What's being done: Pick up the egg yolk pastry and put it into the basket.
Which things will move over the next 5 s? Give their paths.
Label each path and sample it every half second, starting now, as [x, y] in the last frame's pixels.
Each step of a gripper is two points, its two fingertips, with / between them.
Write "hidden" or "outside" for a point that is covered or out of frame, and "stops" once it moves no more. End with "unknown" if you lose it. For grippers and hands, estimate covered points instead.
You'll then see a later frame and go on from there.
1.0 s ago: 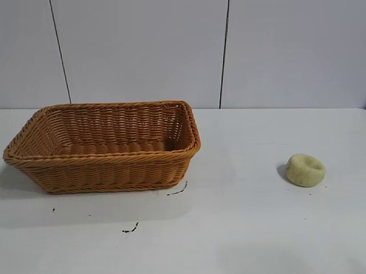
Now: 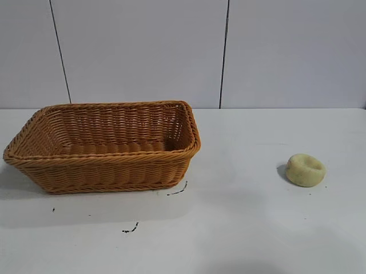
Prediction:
pale yellow egg yolk pastry: [305, 170] [305, 170] [305, 170] [305, 170] [305, 170] [305, 170] [307, 140] [309, 86] [235, 96] [151, 120] [127, 141]
robot's right gripper: outside outside [310, 106]/[345, 107] [281, 131]/[313, 130] [277, 160]/[308, 159] [278, 169]/[308, 168] [290, 163]/[298, 163] [295, 81]/[303, 81] [218, 47]/[225, 47] [117, 96]/[125, 95] [114, 136]/[127, 134]

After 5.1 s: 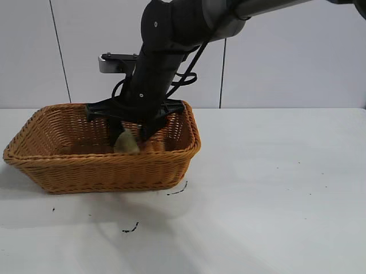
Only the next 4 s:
robot's right gripper: [110, 136]/[130, 133] [123, 66]/[156, 65] [236, 55]/[265, 54] [295, 70]/[327, 70] [321, 24]/[358, 25] outside outside stops

